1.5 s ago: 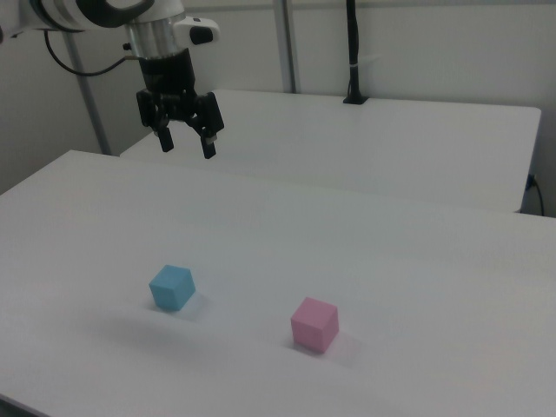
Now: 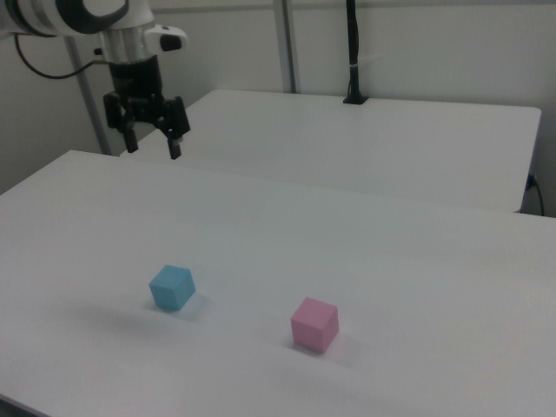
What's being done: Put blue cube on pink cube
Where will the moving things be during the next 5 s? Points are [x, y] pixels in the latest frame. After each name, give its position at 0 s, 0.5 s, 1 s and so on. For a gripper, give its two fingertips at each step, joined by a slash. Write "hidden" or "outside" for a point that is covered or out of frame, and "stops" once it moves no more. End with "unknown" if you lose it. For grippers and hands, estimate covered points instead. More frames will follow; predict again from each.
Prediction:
blue cube: [172, 288] [172, 288] [172, 288] [172, 287] [173, 286] [173, 286] [163, 230] [183, 207] [211, 195] [249, 213] [285, 232]
gripper: [175, 158]/[136, 152] [144, 181]/[106, 176] [167, 249]/[131, 242] [182, 276]/[149, 266] [188, 289]/[156, 281] [184, 293]/[163, 288] [176, 248]/[154, 244] [171, 187]/[148, 184] [225, 203]/[200, 198] [283, 227]/[255, 221] [299, 242]/[272, 235]

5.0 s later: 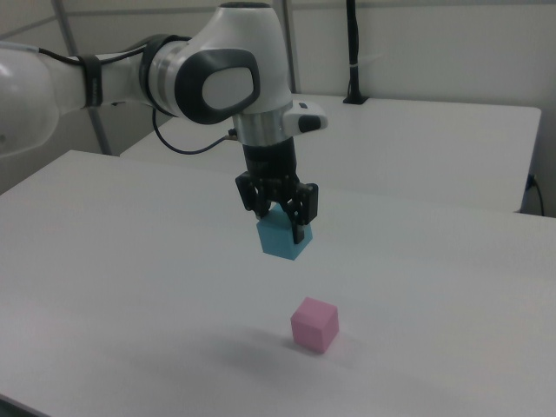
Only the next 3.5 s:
blue cube: [285, 231] [294, 252] [302, 273] [310, 293] [310, 295] stops
gripper: [299, 242]/[271, 235] [321, 276]/[294, 268] [322, 298]/[296, 289] [324, 303]/[299, 294] [325, 307]/[299, 297] [331, 307]/[292, 293] [319, 264]/[277, 250] [265, 187]/[226, 180]

